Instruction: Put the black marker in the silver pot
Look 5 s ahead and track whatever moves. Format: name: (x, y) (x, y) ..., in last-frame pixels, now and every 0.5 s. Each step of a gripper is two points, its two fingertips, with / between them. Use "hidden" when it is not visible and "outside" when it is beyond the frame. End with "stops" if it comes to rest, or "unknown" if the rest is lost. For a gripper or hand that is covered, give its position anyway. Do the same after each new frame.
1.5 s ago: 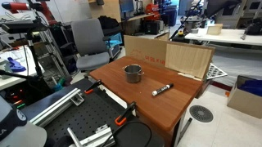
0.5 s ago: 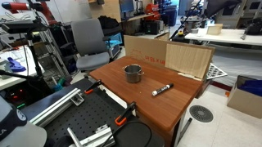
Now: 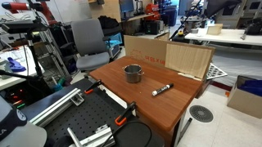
gripper: outside/(103, 3) outside/(103, 3) outside/(104, 4) (134, 7)/(113, 15) (148, 29)/(127, 28) (157, 49)/(140, 44) (165, 63)/(150, 55) (174, 77)/(159, 69) (178, 83)/(163, 76) (182, 89)/(167, 83) (180, 90)/(169, 86)

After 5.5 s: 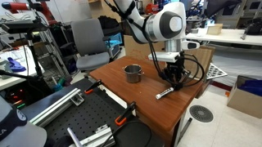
black and white marker: (166, 92) (166, 92) (167, 82) (151, 73) (136, 65) (134, 62) (133, 60) (133, 59) (136, 65) (138, 69) (135, 69)
gripper: (178, 89)/(174, 88) (178, 89)/(174, 88) (179, 79)/(175, 78) (167, 63)/(163, 63) (147, 56)/(143, 56) (137, 50)/(134, 49) (141, 50)/(138, 49) (143, 50)/(139, 50) (145, 55)/(142, 54) (149, 61)/(146, 60) (152, 60)/(143, 58)

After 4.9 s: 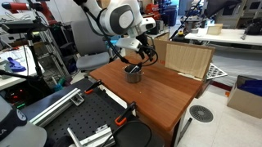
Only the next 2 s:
gripper: (151, 60)/(144, 59) (153, 59)/(142, 56) (152, 59)/(140, 56) (142, 51)/(131, 49) (139, 50)/(127, 47)

